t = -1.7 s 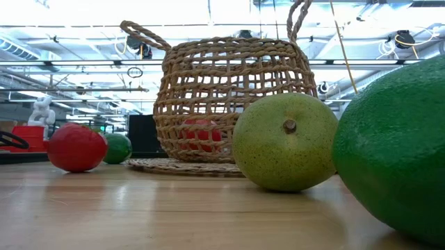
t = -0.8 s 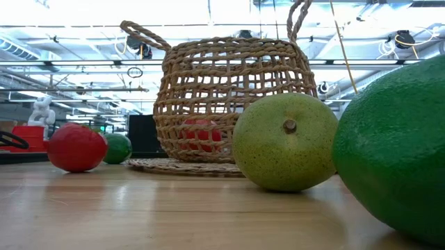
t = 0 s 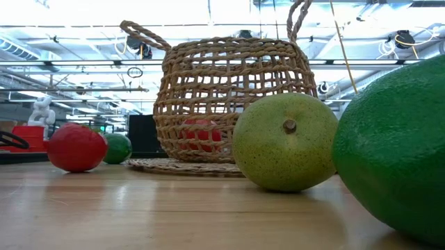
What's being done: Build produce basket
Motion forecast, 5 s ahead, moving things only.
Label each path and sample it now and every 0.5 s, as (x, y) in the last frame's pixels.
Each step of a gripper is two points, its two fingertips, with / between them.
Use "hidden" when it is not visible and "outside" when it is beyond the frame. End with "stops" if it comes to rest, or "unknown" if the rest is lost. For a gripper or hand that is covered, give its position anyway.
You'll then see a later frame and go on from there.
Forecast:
red apple: hidden hidden hidden hidden hidden hidden hidden hidden hidden (230, 19) (232, 53)
right gripper: outside outside outside outside outside outside outside outside outside (223, 7)/(241, 20) (226, 34)/(242, 45)

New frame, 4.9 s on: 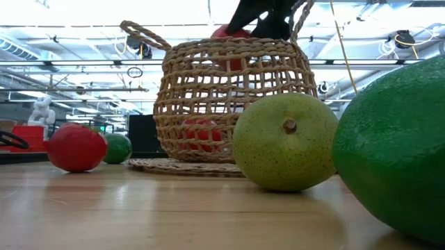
red apple: (232, 47) (236, 78) (230, 113) (228, 134) stops
right gripper: (226, 33)/(241, 45) (228, 35)/(247, 45) (224, 21)/(260, 27) (221, 12)/(268, 16) outside outside outside (369, 12)/(399, 15) (364, 32)/(402, 15) (360, 43)/(406, 19) (359, 40)/(410, 24)

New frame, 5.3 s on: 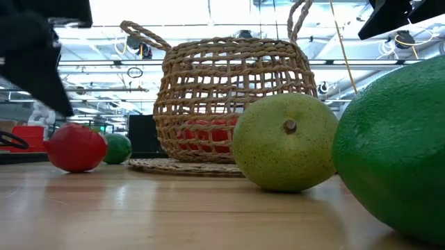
left gripper: (71, 116)/(56, 110) (71, 152)/(65, 141) (86, 155)/(77, 144) (101, 155)/(88, 147) (110, 156)/(94, 148) (106, 159)/(95, 150) (98, 162)/(93, 151) outside outside outside outside

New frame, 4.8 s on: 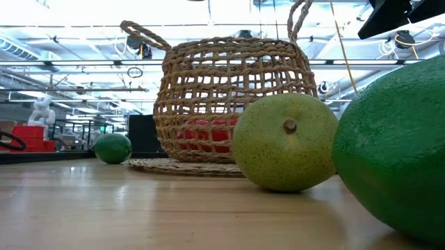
red pomegranate: hidden hidden hidden hidden hidden hidden (230, 31) (229, 67) (221, 125) (219, 137) (219, 137)
left gripper: outside outside outside outside outside outside (248, 24)/(217, 34) (246, 65)/(217, 70) (253, 68)/(220, 71) (261, 31)/(234, 44) outside
right gripper: (360, 38)/(410, 22) (360, 38)/(410, 22) (360, 38)/(410, 22) (360, 38)/(410, 22) (360, 38)/(410, 22) (360, 38)/(410, 22) (362, 42)/(412, 29) (362, 44)/(412, 31) (362, 44)/(412, 31) (362, 43)/(412, 31) (381, 39)/(422, 40)

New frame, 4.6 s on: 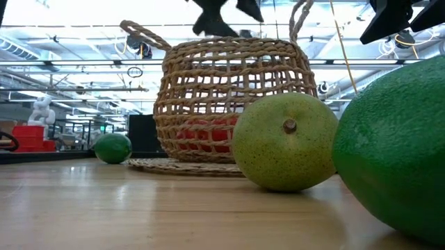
right gripper: (362, 43)/(412, 31) (386, 39)/(424, 42) (410, 34)/(437, 54) outside outside outside outside outside outside outside outside

